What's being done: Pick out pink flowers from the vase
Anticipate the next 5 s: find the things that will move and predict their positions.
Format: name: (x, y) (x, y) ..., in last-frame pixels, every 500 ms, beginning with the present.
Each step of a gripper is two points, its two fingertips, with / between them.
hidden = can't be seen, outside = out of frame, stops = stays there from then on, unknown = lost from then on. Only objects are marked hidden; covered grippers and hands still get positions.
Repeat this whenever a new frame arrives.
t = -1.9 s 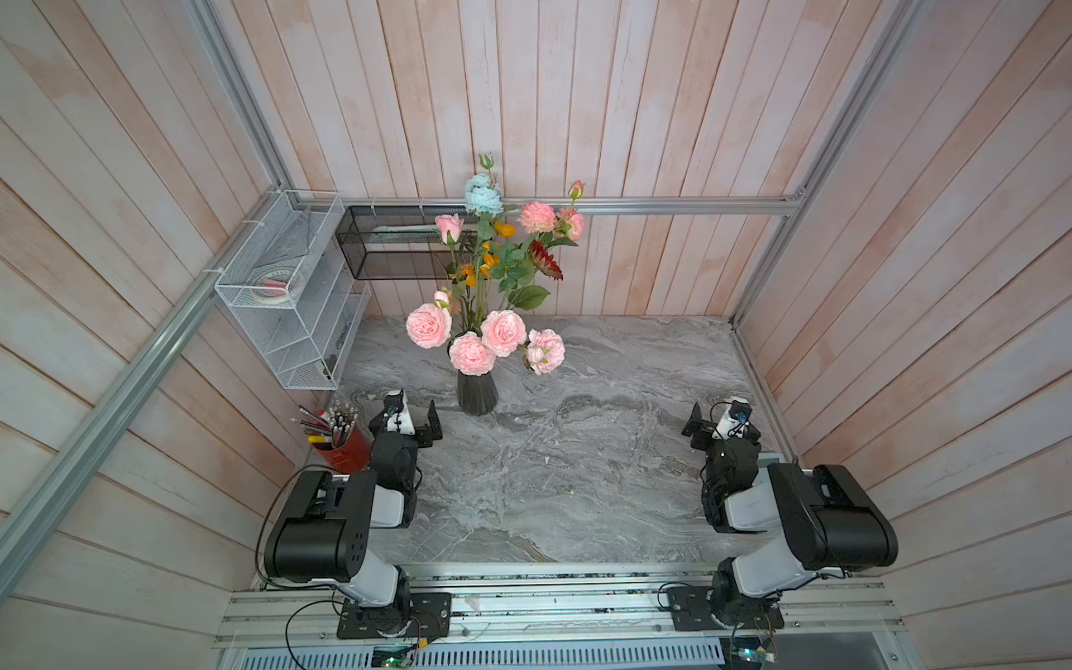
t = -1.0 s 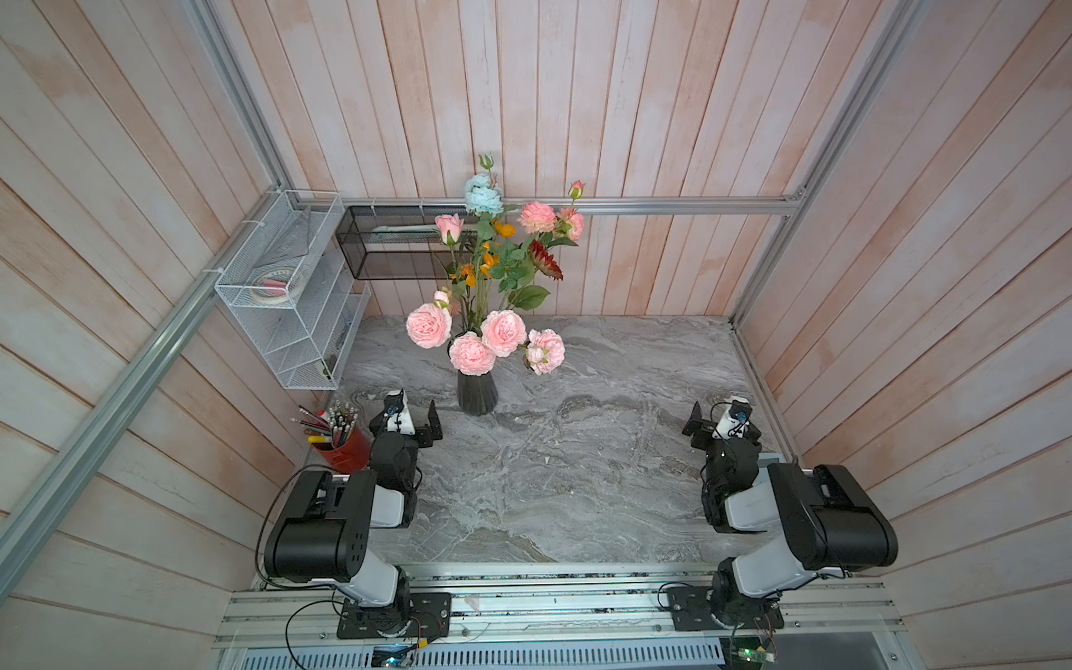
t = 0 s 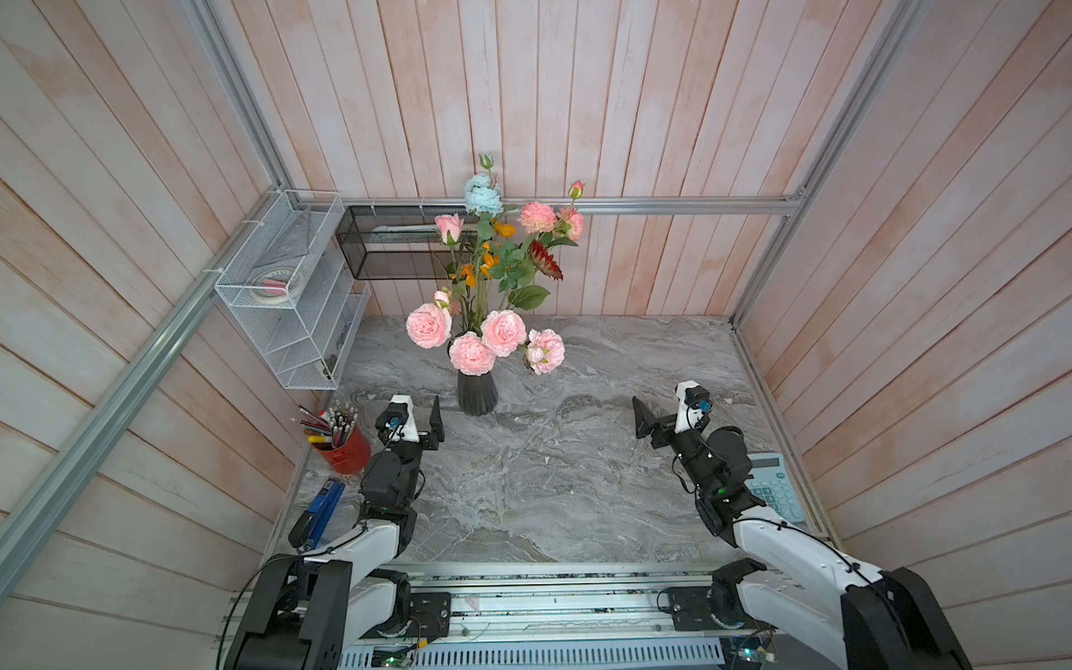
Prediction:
pink peony stem with large blooms: (452, 340) (452, 340) (452, 340) (452, 340) (455, 340) (460, 340) (458, 335) (442, 315) (426, 298) (388, 289) (335, 282)
pink peony stem with smaller blooms: (516, 350) (516, 350) (516, 350) (516, 350) (518, 346) (522, 339) (521, 329) (514, 330) (506, 335) (500, 351) (493, 360)
robot's left gripper: (402, 396)/(437, 398) (441, 387)/(458, 394) (450, 367)/(463, 374) (453, 358)/(466, 365) (456, 353)/(470, 360) (464, 354)/(470, 357) (469, 356)/(469, 356) (463, 342)/(464, 342) (444, 317)/(444, 317) (423, 300)/(424, 300) (385, 310)/(386, 310)
robot's right gripper: (636, 398)/(677, 388) (596, 417)/(631, 395) (578, 432)/(609, 405) (565, 440)/(594, 410) (564, 440)/(594, 410) (564, 440)/(594, 410) (564, 440)/(594, 410) (564, 438)/(594, 409) (561, 426)/(593, 397) stops

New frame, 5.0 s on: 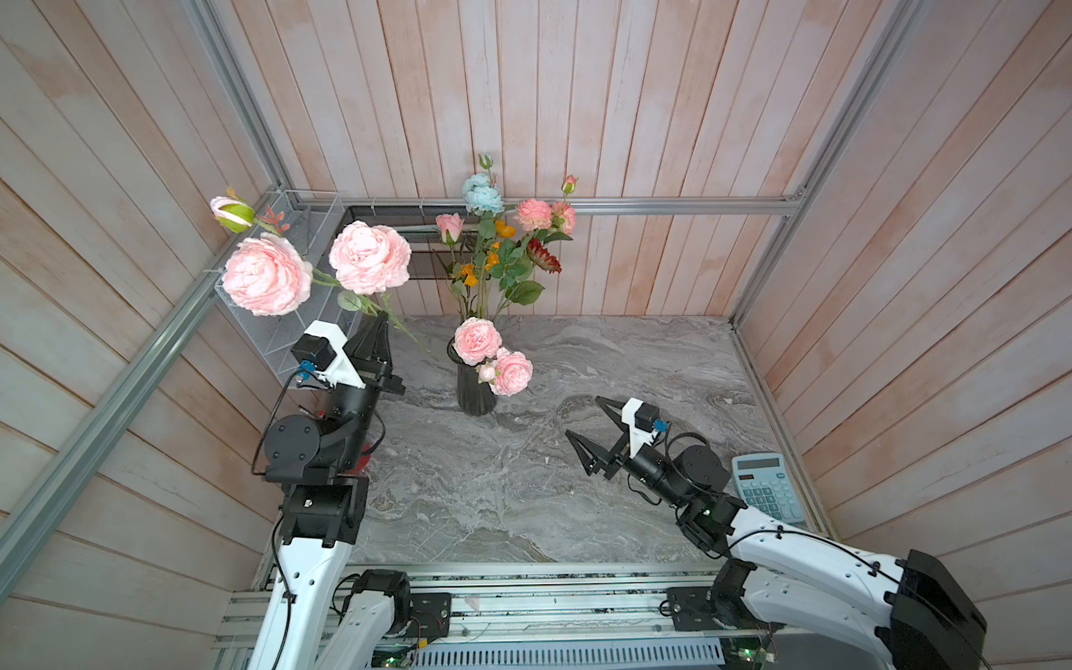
pink peony stem with large blooms: (332, 281) (399, 348) (447, 405) (447, 410) (446, 410) (449, 410) (446, 408) (491, 386) (577, 345) (648, 334) (633, 379)
robot's left gripper: (384, 313)/(385, 313) (428, 385)/(428, 385) (463, 440)/(464, 440) (466, 446)/(466, 446) (466, 445)/(466, 446) (466, 445)/(467, 446) (461, 440)/(473, 455) (460, 444)/(476, 466) (465, 427)/(479, 446) (459, 408)/(474, 423) (456, 400)/(472, 412)
robot's right gripper: (567, 431)/(596, 399) (562, 447)/(581, 416) (532, 458)/(541, 433) (495, 462)/(501, 443) (475, 457)/(481, 440) (467, 457)/(469, 452) (467, 459)/(468, 456) (495, 437)/(495, 434) (574, 399)/(576, 397) (637, 381)/(639, 380) (630, 410)/(632, 410)

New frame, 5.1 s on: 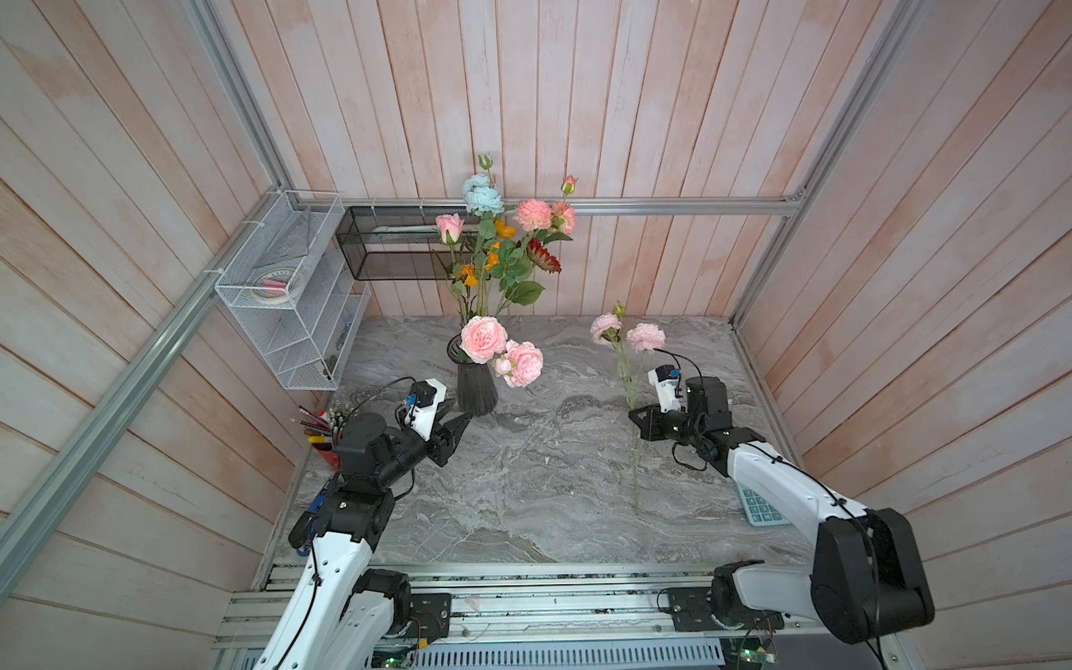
pink peony stem with large blooms: (630, 389) (618, 405) (617, 410) (621, 410) (632, 411) stops
robot's left gripper: (456, 401)/(472, 413) (455, 404)/(472, 416) (454, 404)/(471, 415) (454, 404)/(470, 416) (454, 404)/(470, 416) (454, 404)/(469, 414) (455, 395)/(467, 402) (446, 384)/(461, 391) (445, 381)/(459, 388) (457, 365)/(468, 373) (465, 354)/(475, 361)
robot's right gripper: (630, 414)/(632, 414) (622, 425)/(623, 425) (621, 429)/(623, 429) (628, 426)/(629, 426) (631, 428)/(636, 429) (643, 409)/(656, 411) (594, 418)/(619, 405) (569, 429)/(593, 406) stops

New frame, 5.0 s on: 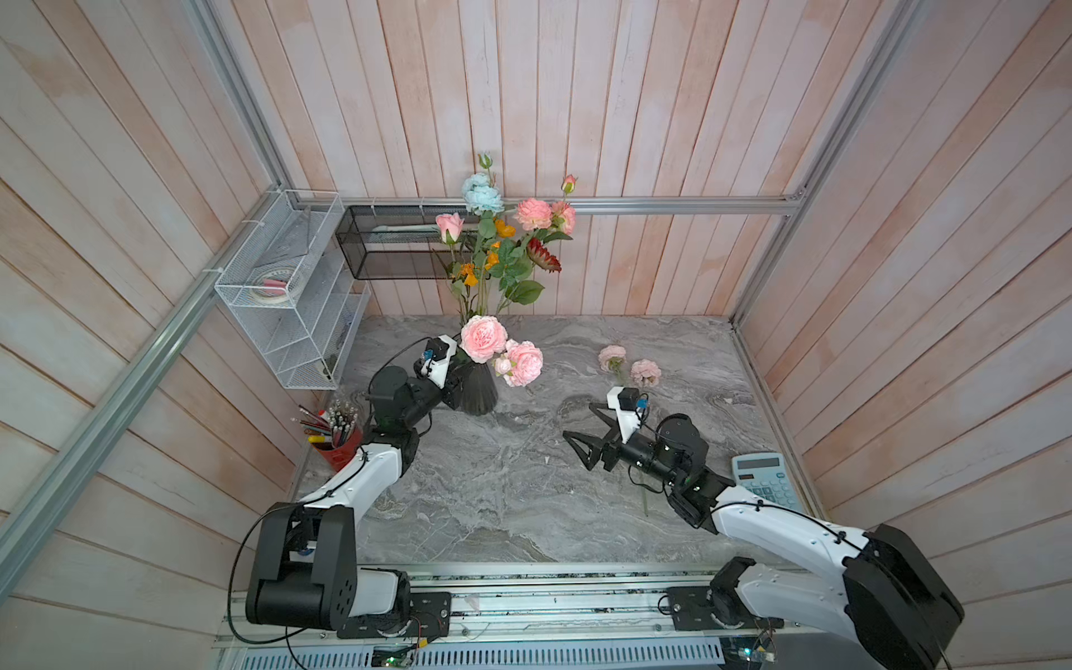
pink peony stem with smaller blooms: (499, 357) (490, 335) (483, 327) (471, 316) (453, 302) (410, 260) (481, 322) (512, 343) (518, 347) (519, 343) (524, 336)
robot's left gripper: (465, 354)/(475, 361) (474, 350)/(478, 353) (472, 344)/(474, 345) (460, 314)/(462, 315) (449, 309)/(452, 310) (438, 301)/(440, 302) (496, 375)/(497, 376) (523, 391)/(524, 392) (524, 389)/(525, 390) (525, 389)/(526, 390) (518, 389)/(529, 402)
robot's right gripper: (564, 433)/(589, 407) (564, 432)/(589, 407) (564, 431)/(589, 406) (569, 428)/(595, 402) (569, 423)/(595, 397) (565, 418)/(589, 387) (552, 403)/(568, 375) (531, 410)/(540, 387) (521, 414)/(528, 396) (519, 411)/(522, 402) (520, 409)/(521, 407)

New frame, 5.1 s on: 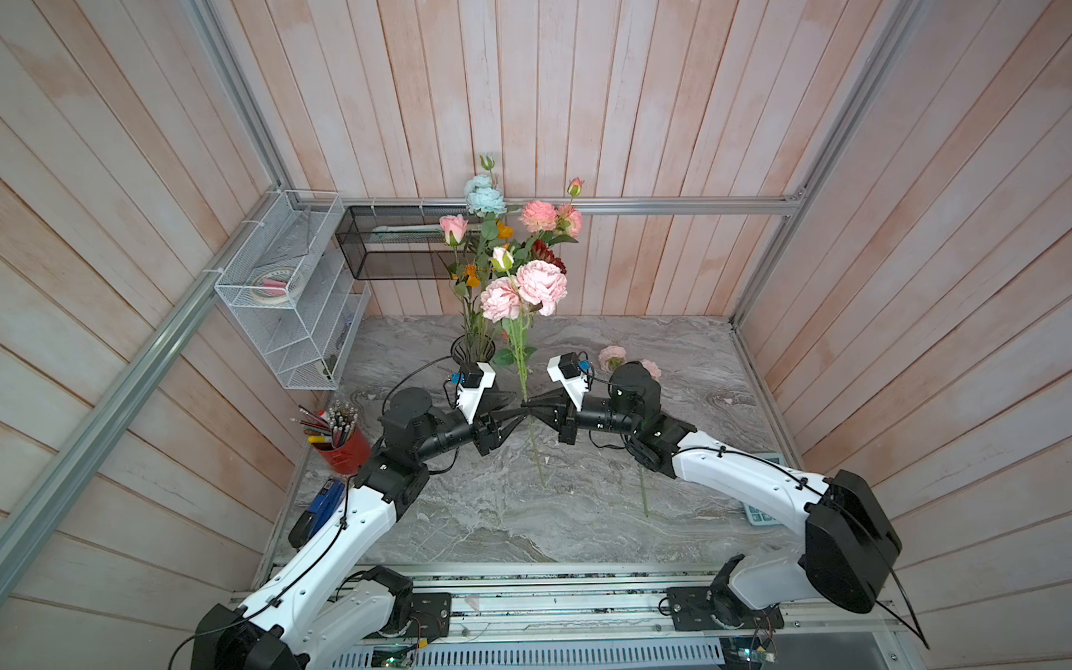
pink peony stem with smaller blooms: (524, 335) (605, 301) (656, 337) (634, 388) (631, 404) stops
robot's left gripper: (516, 396)/(528, 411) (519, 409)/(533, 428) (526, 412)/(539, 431) (529, 414)/(545, 435) (529, 419)/(548, 444) (529, 419)/(548, 445) (529, 420)/(548, 445) (529, 420)/(548, 446) (518, 413)/(537, 434) (457, 352)/(471, 359) (456, 324)/(465, 327)
robot's right gripper: (522, 406)/(522, 404) (585, 377)/(587, 375) (642, 400)/(643, 400) (632, 437)/(633, 437) (632, 444)/(634, 444) (632, 443)/(634, 444) (630, 443)/(636, 444) (629, 438)/(637, 439) (619, 403)/(642, 400) (576, 405)/(600, 388) (555, 408)/(576, 389)

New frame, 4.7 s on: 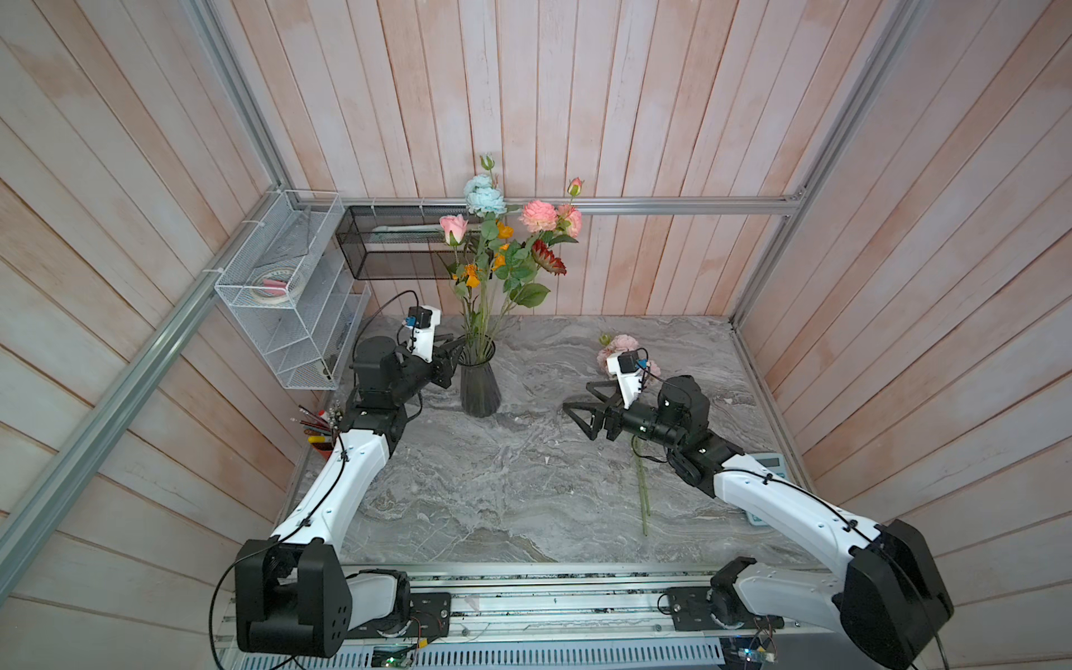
single pink rose: (462, 281) (462, 281) (462, 281) (462, 281) (461, 281) (453, 275) (435, 255) (382, 238) (422, 264) (522, 313) (561, 335)
robot's left gripper: (454, 337)/(465, 341) (455, 324)/(463, 326) (457, 319)/(464, 320) (461, 324)/(467, 325) (467, 319)/(469, 320) (466, 321)/(466, 321) (455, 302)/(455, 302) (434, 285)/(434, 286) (438, 311)/(439, 311) (549, 380)/(549, 380) (566, 396)/(566, 397)
robot's right gripper: (564, 406)/(586, 387) (555, 407)/(576, 388) (551, 410)/(571, 389) (550, 411)/(571, 390) (550, 411)/(570, 392) (550, 411)/(570, 392) (549, 406)/(569, 386) (547, 398)/(569, 375) (561, 395)/(583, 368) (570, 398)/(590, 369) (572, 401)/(588, 377)

